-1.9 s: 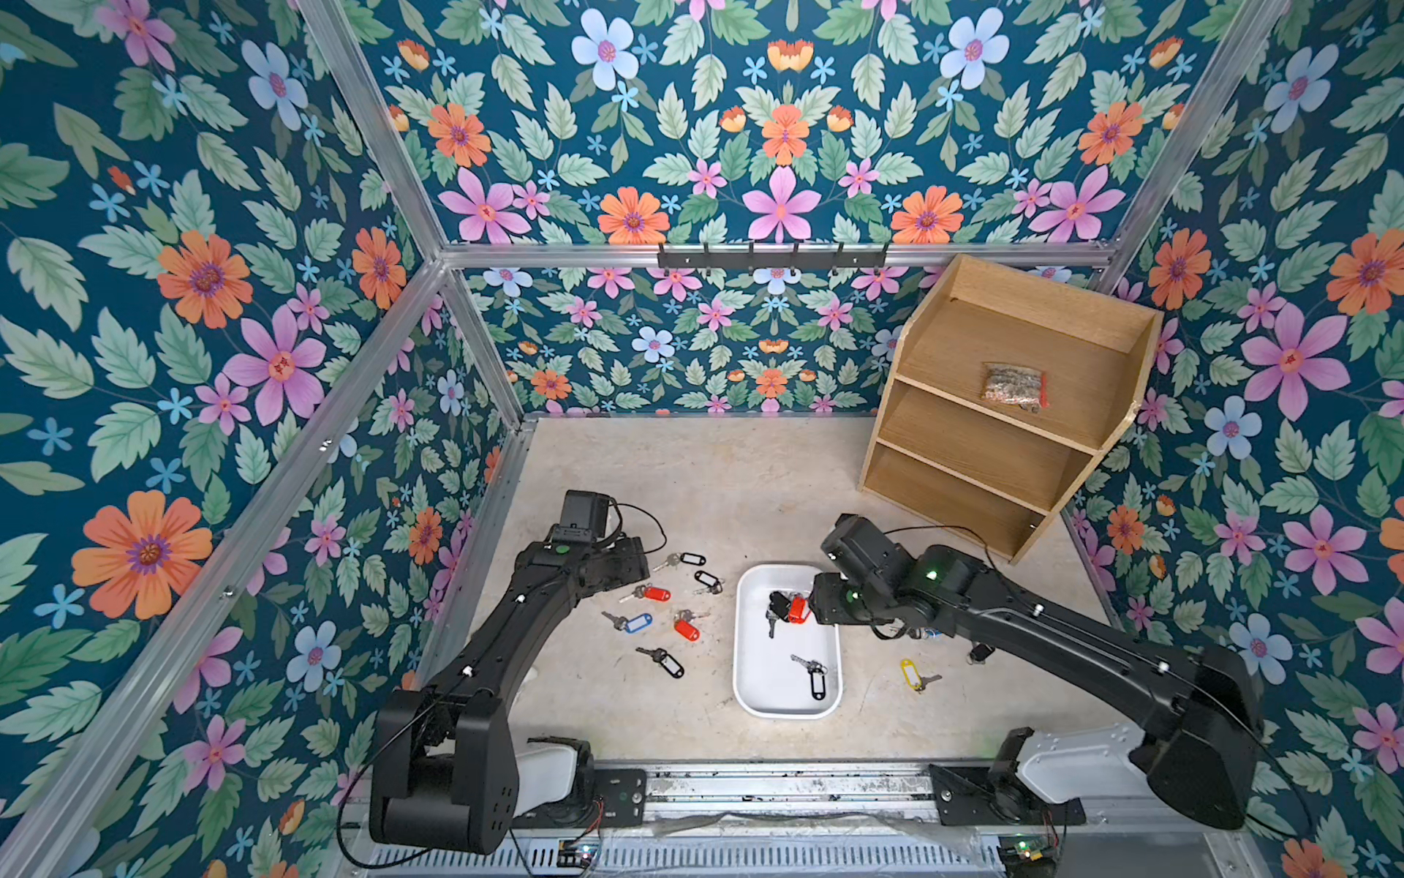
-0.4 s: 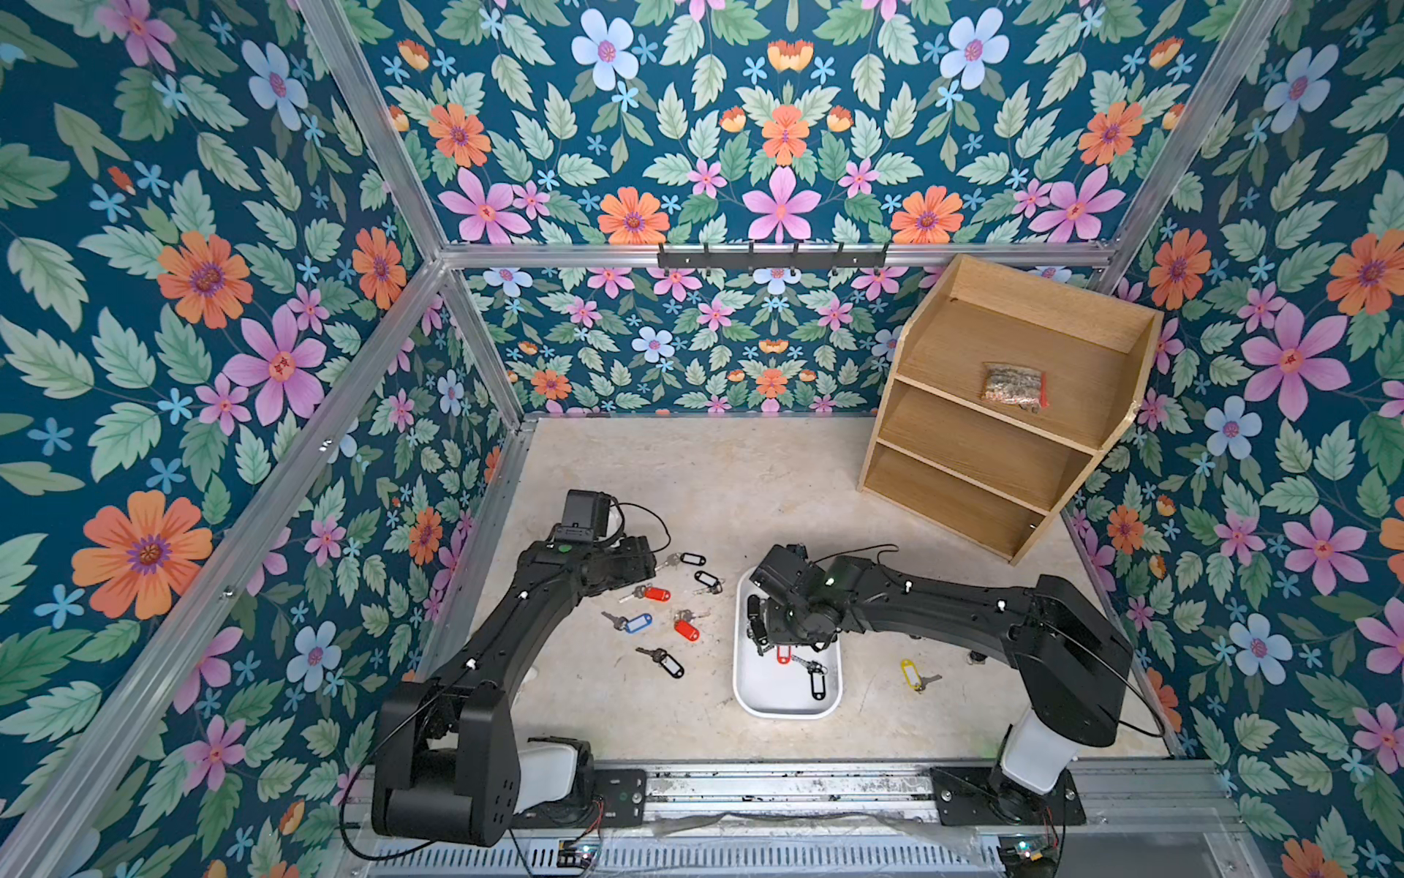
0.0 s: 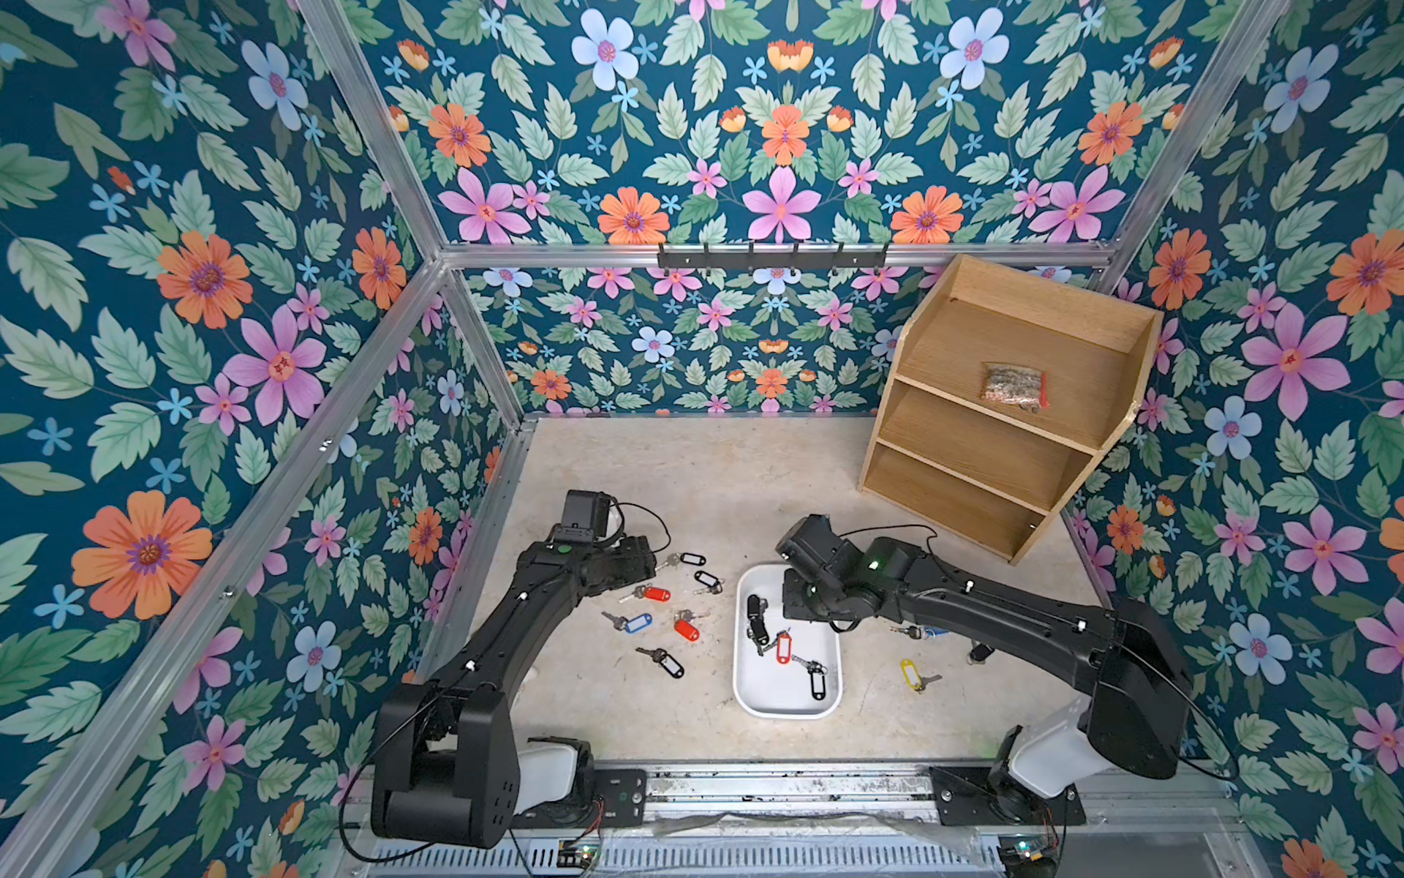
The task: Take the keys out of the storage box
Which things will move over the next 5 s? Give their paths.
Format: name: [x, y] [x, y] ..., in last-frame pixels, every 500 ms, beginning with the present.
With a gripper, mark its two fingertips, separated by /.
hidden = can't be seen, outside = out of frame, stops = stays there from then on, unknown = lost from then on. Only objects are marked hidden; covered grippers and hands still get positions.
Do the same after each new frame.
key with red and white tag: [779, 645] [779, 645] [779, 645] [779, 645] [779, 645] [779, 645] [779, 645] [777, 643] [755, 572] [667, 533] [669, 522]
robot's left gripper: [619, 572]/[655, 560] [625, 572]/[661, 560] [627, 572]/[663, 561] [638, 574]/[675, 565] [708, 563]/[745, 570] [772, 605]/[799, 618] [777, 625]/[798, 635] [783, 623]/[784, 624] [738, 534]/[741, 534] [666, 510]/[669, 510] [643, 516]/[683, 509]
robot's right gripper: [795, 600]/[797, 600] [867, 552]/[869, 552] [873, 613]/[874, 614] [851, 602]/[884, 618] [897, 592]/[918, 602] [901, 601]/[921, 610] [904, 603]/[923, 612] [907, 606]/[926, 615] [908, 612]/[927, 621] [903, 618]/[921, 626] [900, 620]/[926, 633]

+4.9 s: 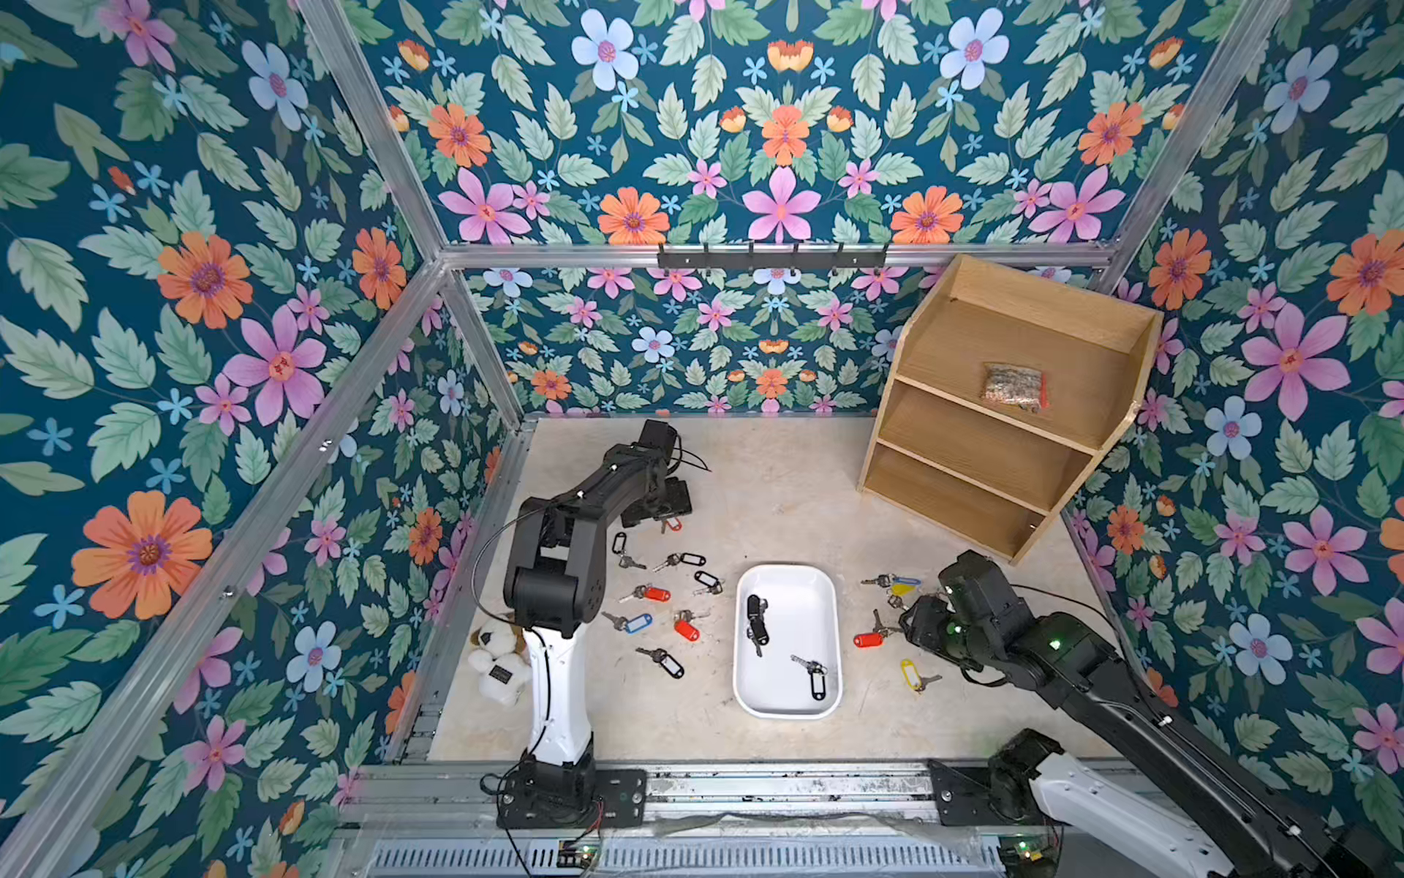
key with solid black tag: [757, 610] [757, 610] [757, 610] hidden hidden hidden hidden [715, 525] stops
robot's left gripper: [640, 518]/[680, 509] [727, 558]/[753, 559] [759, 596]/[775, 596] [750, 601]/[765, 600] [757, 594]/[762, 593] [774, 584]/[777, 584] [741, 530]/[744, 530] [713, 515]/[715, 515] [682, 522]/[723, 520] [636, 544]/[682, 537] [631, 561]/[677, 553]
robot's right gripper: [900, 620]/[926, 633] [900, 624]/[922, 635] [901, 624]/[922, 634] [903, 631]/[924, 642] [904, 636]/[925, 646] [906, 636]/[925, 646] [906, 636]/[925, 646] [907, 636]/[925, 646] [893, 634]/[917, 645] [778, 625]/[806, 628] [749, 634]/[778, 634]

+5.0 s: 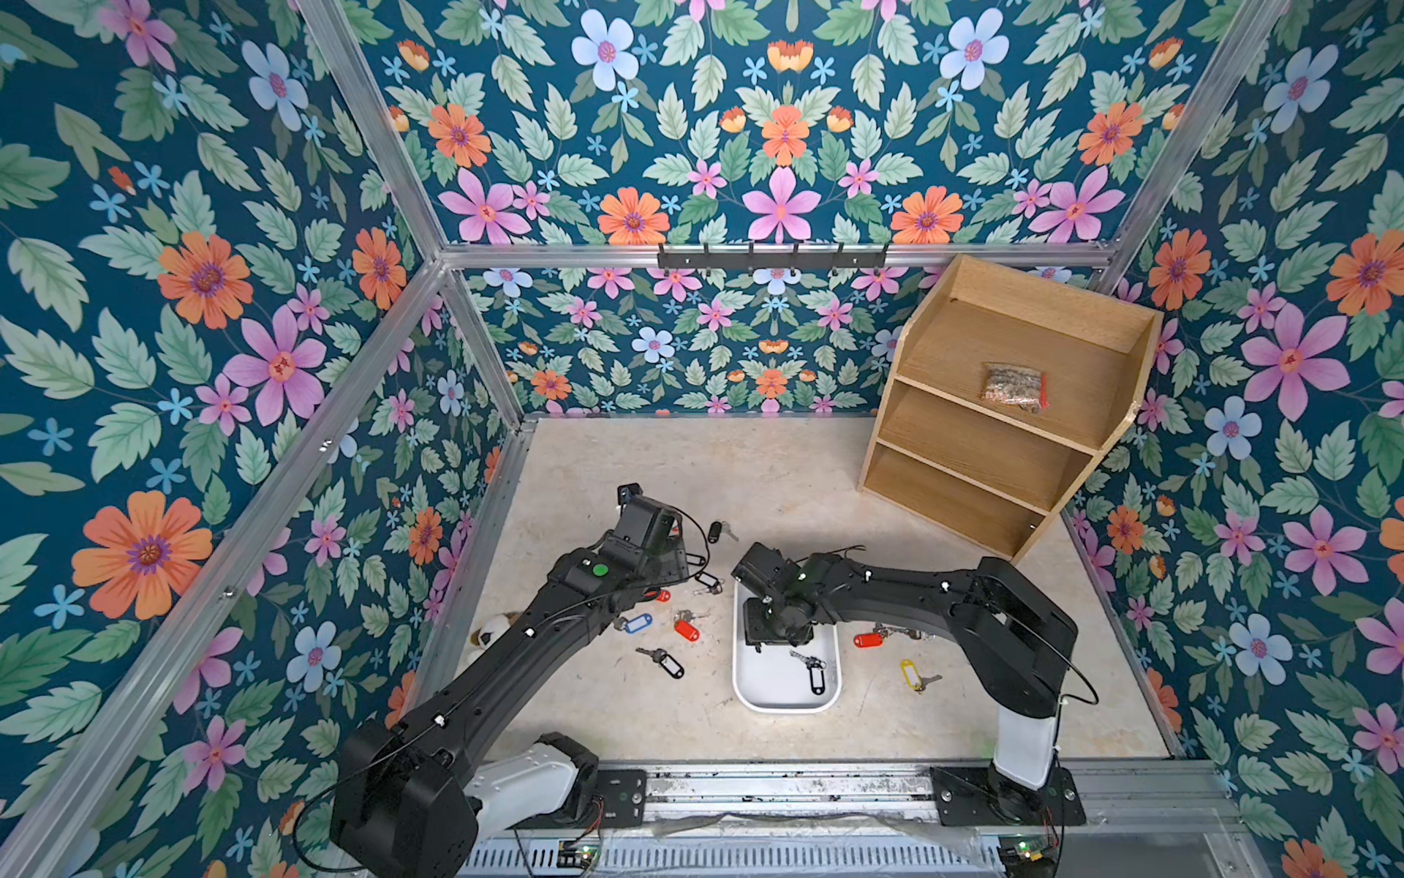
robot's left gripper: [631, 561]/[677, 553] [639, 574]/[682, 565] [641, 576]/[684, 566] [644, 579]/[686, 569] [645, 584]/[687, 575] [645, 587]/[687, 578] [655, 579]/[696, 570] [655, 582]/[697, 574] stops
robot's right gripper: [749, 634]/[778, 634] [772, 628]/[774, 628] [772, 620]/[786, 620] [762, 616]/[777, 616] [759, 614]/[774, 614] [765, 615]/[765, 615] [799, 627]/[800, 627] [746, 639]/[747, 639] [792, 635]/[793, 635] [762, 615]/[784, 619] [773, 624]/[789, 624]

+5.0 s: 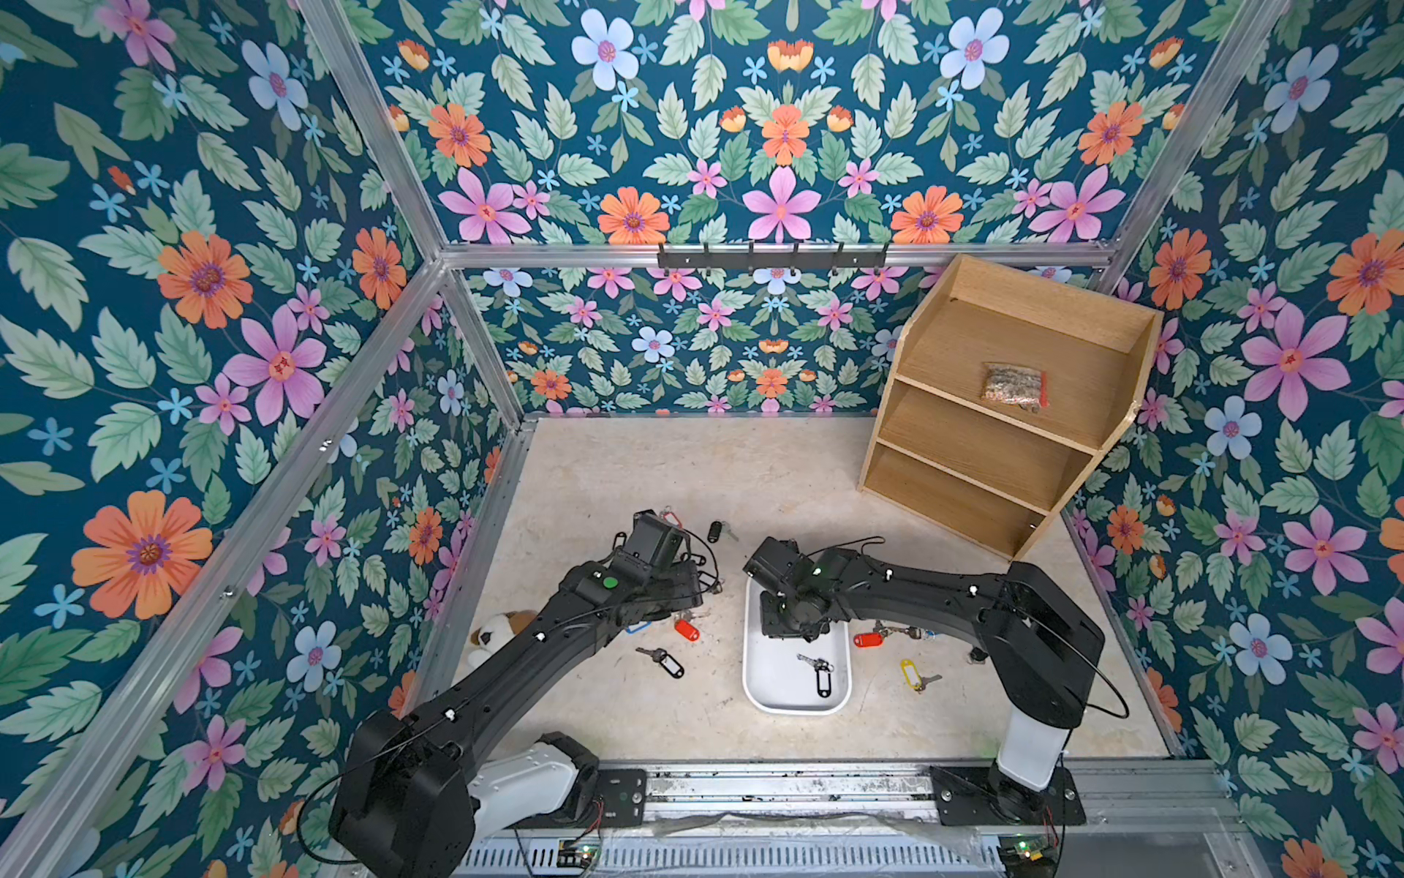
robot's left gripper: [656, 592]/[697, 583] [655, 594]/[696, 586] [655, 596]/[696, 588] [656, 596]/[697, 588] [656, 596]/[697, 588] [655, 598]/[696, 589] [655, 599]/[696, 591] [633, 583]/[675, 570] [630, 605]/[672, 588] stops
robot's right gripper: [773, 624]/[789, 624] [761, 628]/[785, 625] [766, 627]/[784, 624] [765, 622]/[781, 619] [763, 628]/[780, 624] [765, 624]/[778, 621] [763, 619]/[778, 615] [761, 616]/[776, 612] [759, 612]/[770, 608] [765, 609]/[766, 609] [785, 594]/[787, 594]

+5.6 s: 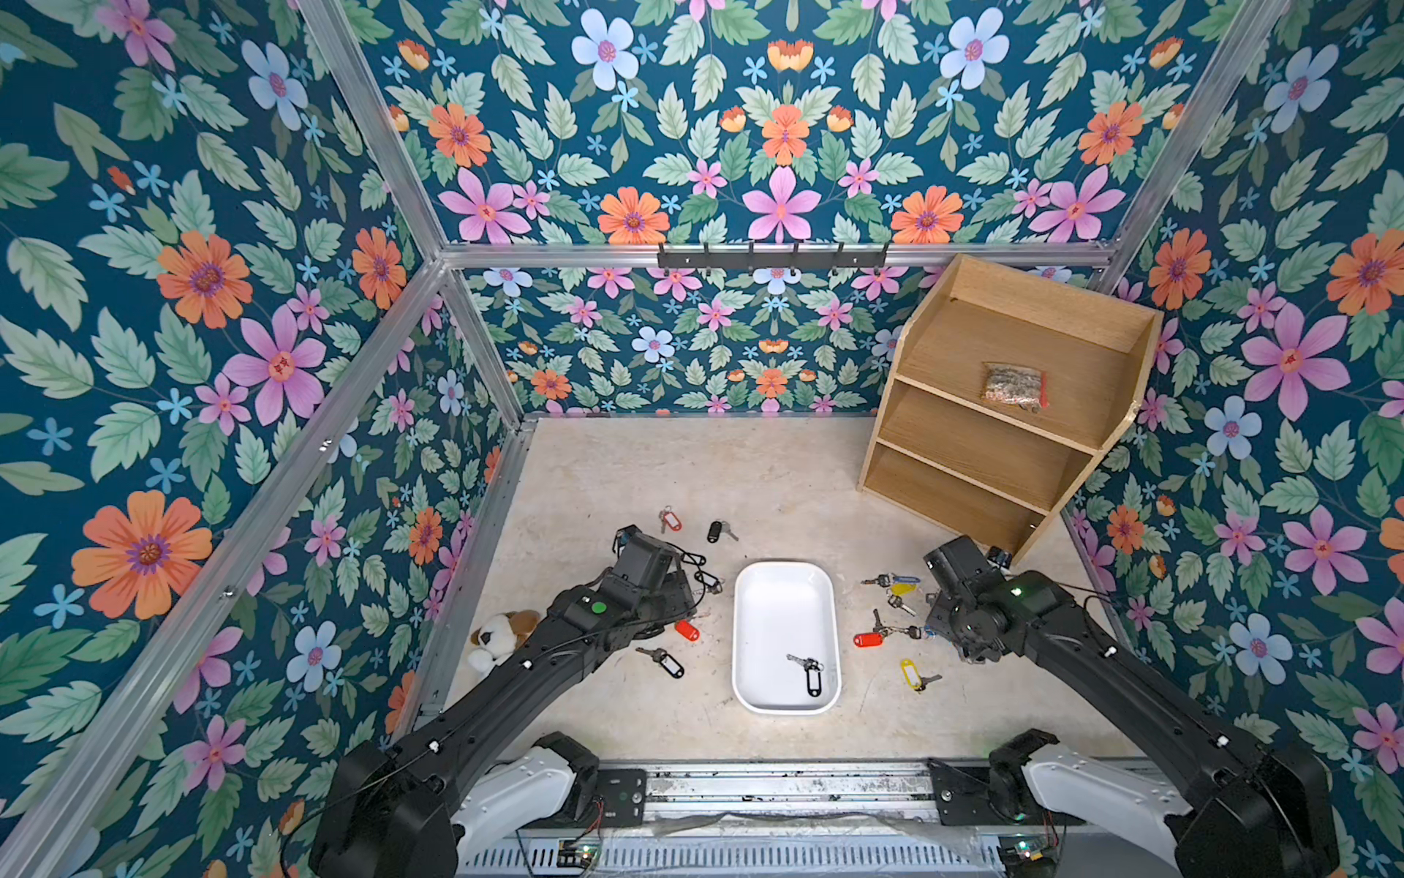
key with black and white tag: [807, 672] [807, 672] [807, 672] [807, 672] [807, 672] hidden [798, 639] hidden hidden [801, 639] [802, 640]
robot's left gripper: [648, 605]/[689, 591] [658, 607]/[698, 594] [673, 591]/[719, 582] [779, 615]/[799, 624] [822, 674]/[824, 674] [817, 677]/[819, 678] [780, 624]/[790, 627] [780, 620]/[809, 630] [788, 645]/[814, 642] [795, 638]/[820, 631] [789, 638]/[811, 631]
robot's right gripper: [953, 627]/[954, 627] [956, 688]/[957, 689] [936, 624]/[959, 641] [940, 637]/[951, 644] [942, 639]/[954, 646] [941, 638]/[953, 645] [940, 637]/[955, 646] [935, 641]/[954, 653] [930, 644]/[949, 656] [922, 640]/[941, 651] [920, 639]/[938, 650]

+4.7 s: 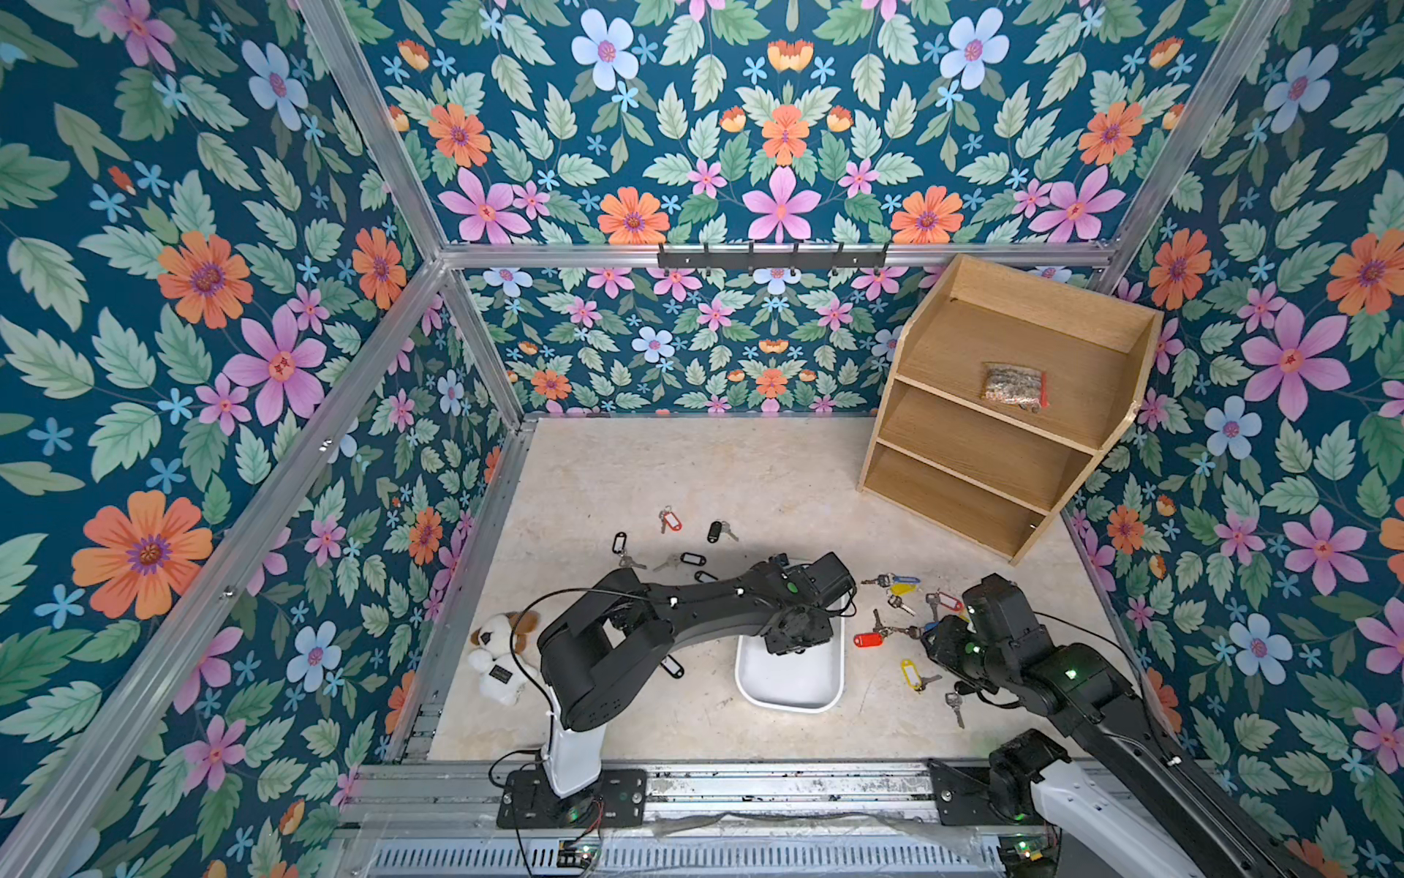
robot's left gripper: [792, 639]/[815, 632] [790, 632]/[812, 624] [794, 630]/[815, 624] [796, 627]/[813, 623] [801, 626]/[807, 625] [811, 617]/[813, 617] [798, 639]/[820, 634] [804, 636]/[822, 630] [809, 625]/[817, 623] [806, 619]/[808, 618] [789, 576]/[792, 575]

